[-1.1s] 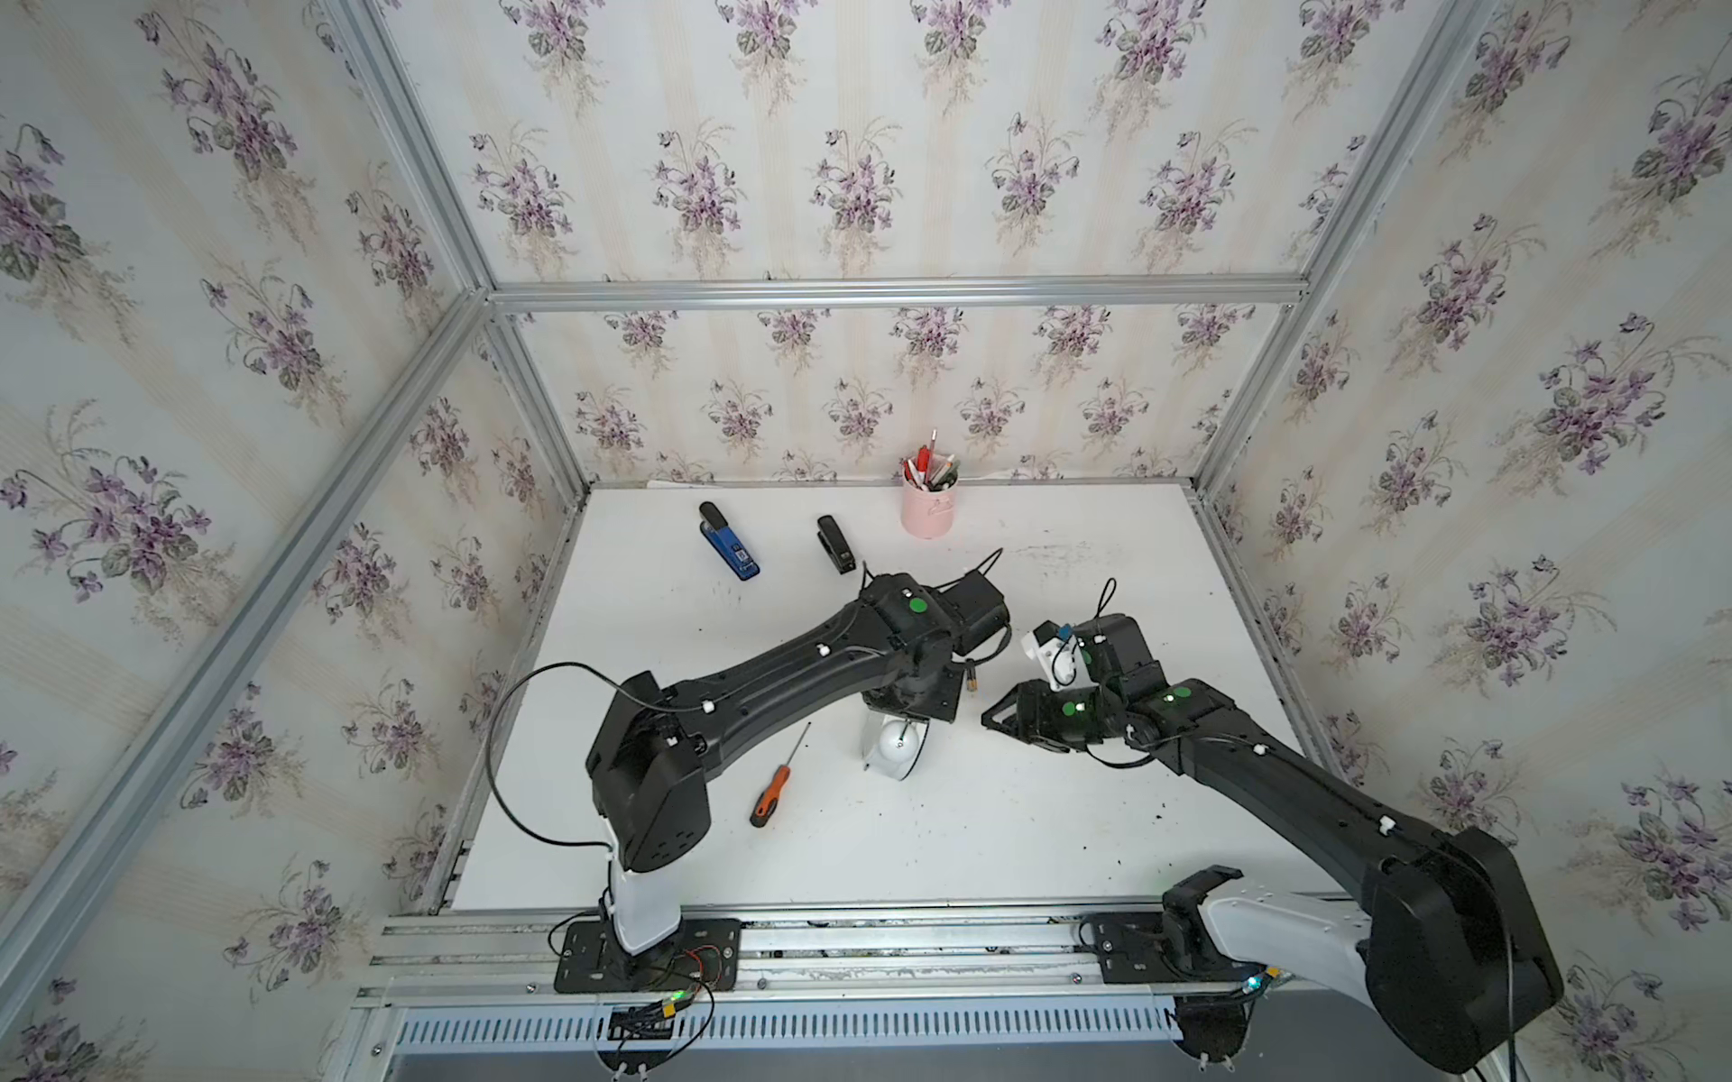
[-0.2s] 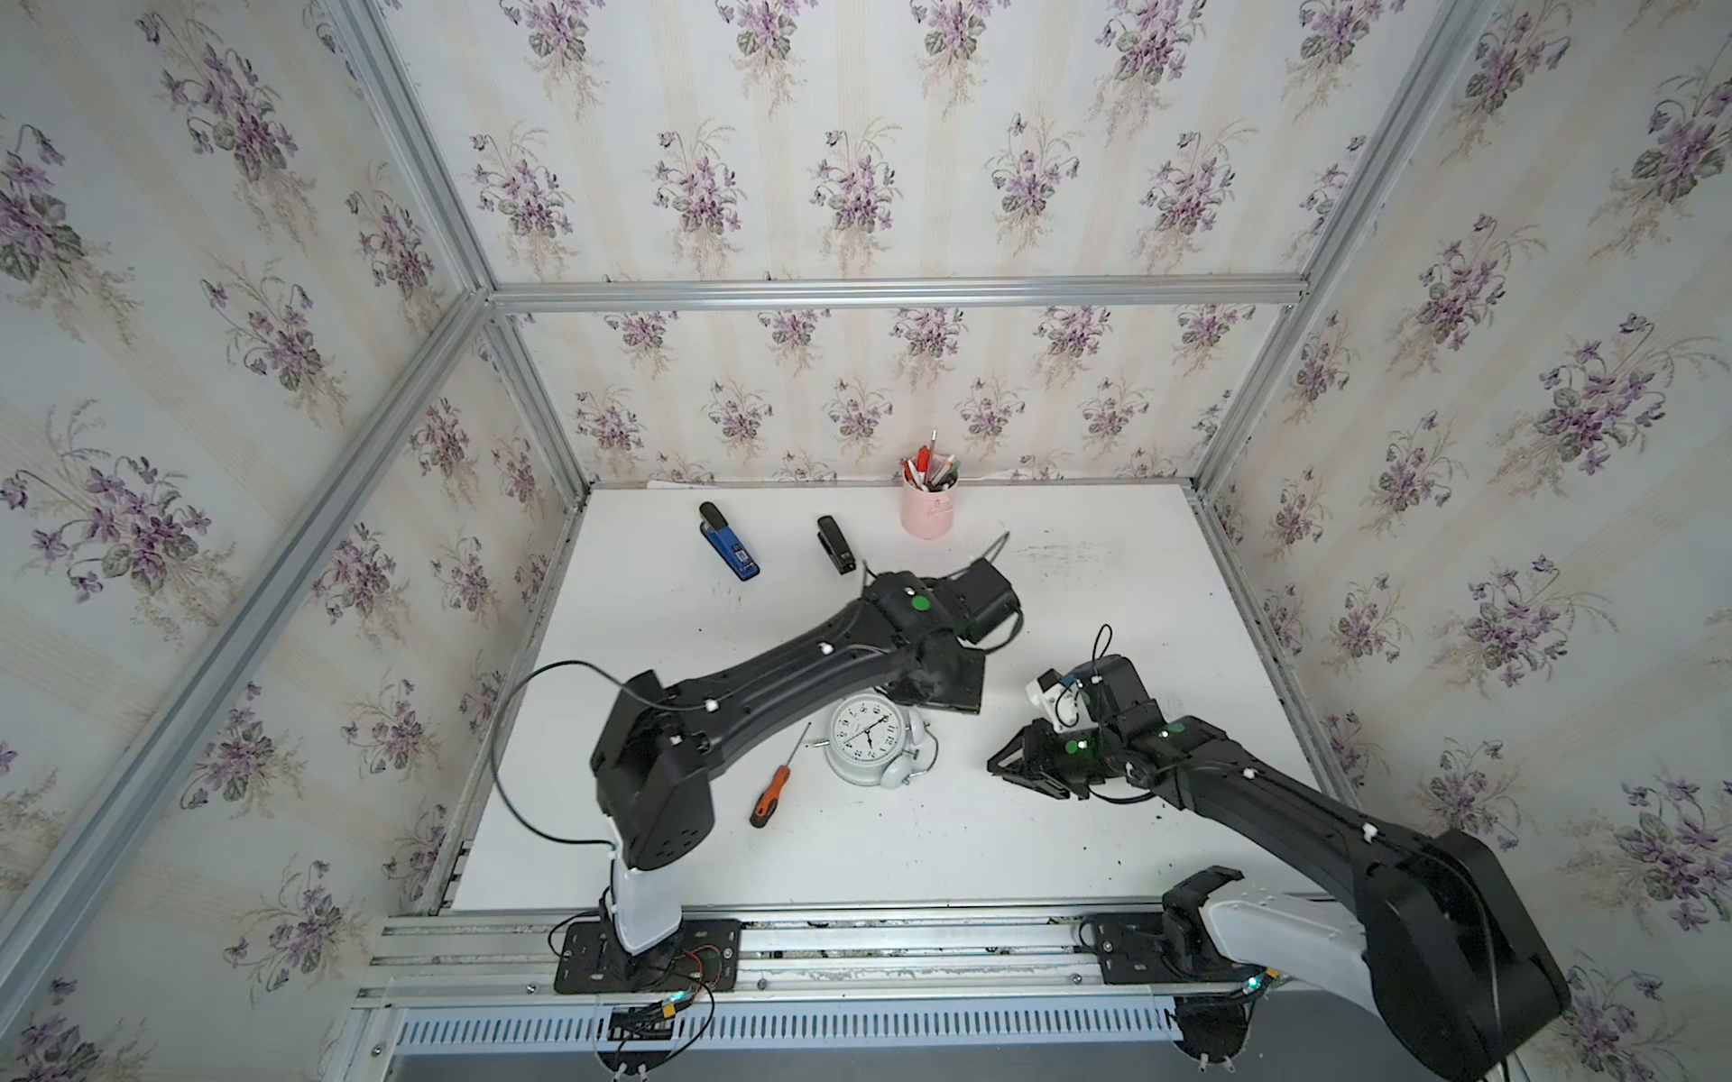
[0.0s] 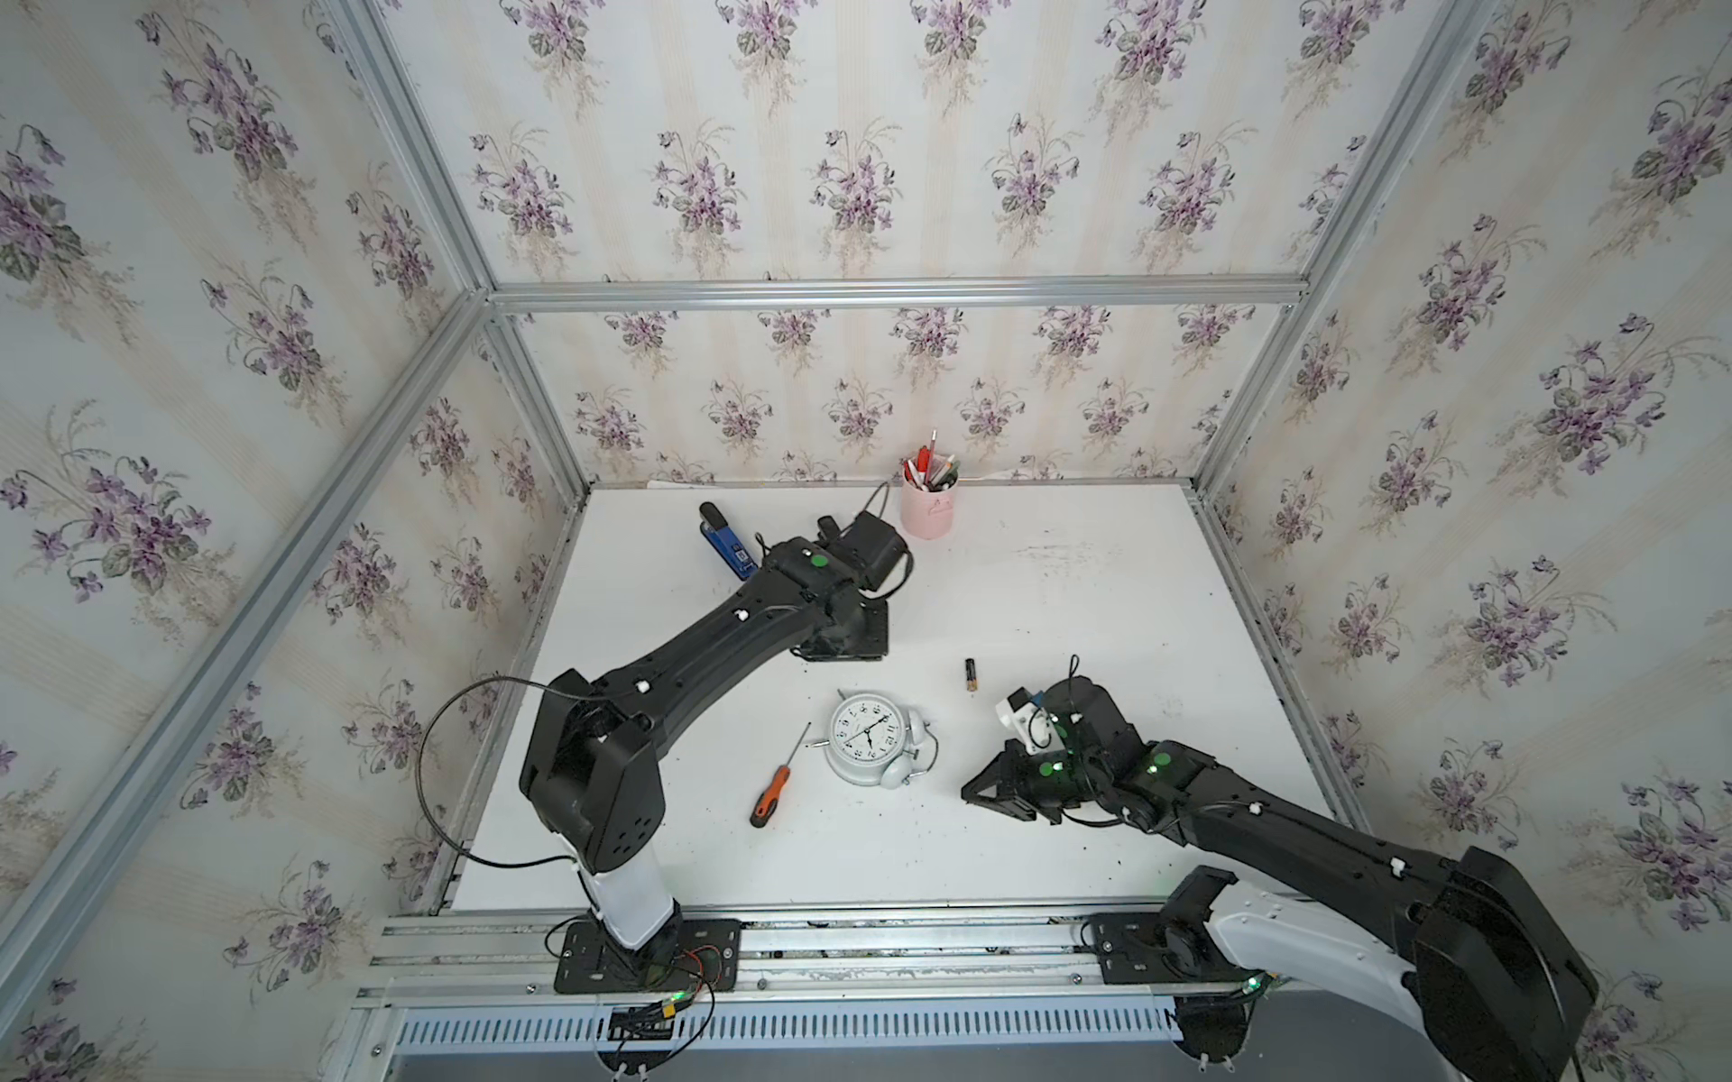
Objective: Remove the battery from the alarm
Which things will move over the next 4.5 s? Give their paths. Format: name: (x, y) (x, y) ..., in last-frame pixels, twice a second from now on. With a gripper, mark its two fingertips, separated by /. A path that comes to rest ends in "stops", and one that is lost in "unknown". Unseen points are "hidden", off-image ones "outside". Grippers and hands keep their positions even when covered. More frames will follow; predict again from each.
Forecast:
white twin-bell alarm clock: (877, 738) (877, 738) (885, 736) (938, 751) (957, 759) (948, 758) stops
robot's left gripper: (843, 648)/(873, 648) (829, 662)/(835, 662) (833, 720)/(837, 721) (878, 767)/(884, 768) (881, 764)/(896, 764) (857, 734)/(872, 733) (717, 656)/(784, 636) (619, 634)/(686, 613) (623, 657)/(691, 646) (645, 630)/(711, 627)
robot's right gripper: (963, 792)/(966, 794) (903, 803)/(905, 804) (942, 747)/(944, 748) (969, 674)/(971, 675) (1020, 751)/(1021, 752) (992, 772)/(993, 772) (1002, 688)/(1029, 699) (1106, 596)/(1172, 613) (1114, 633)/(1182, 647) (1117, 614)/(1184, 628)

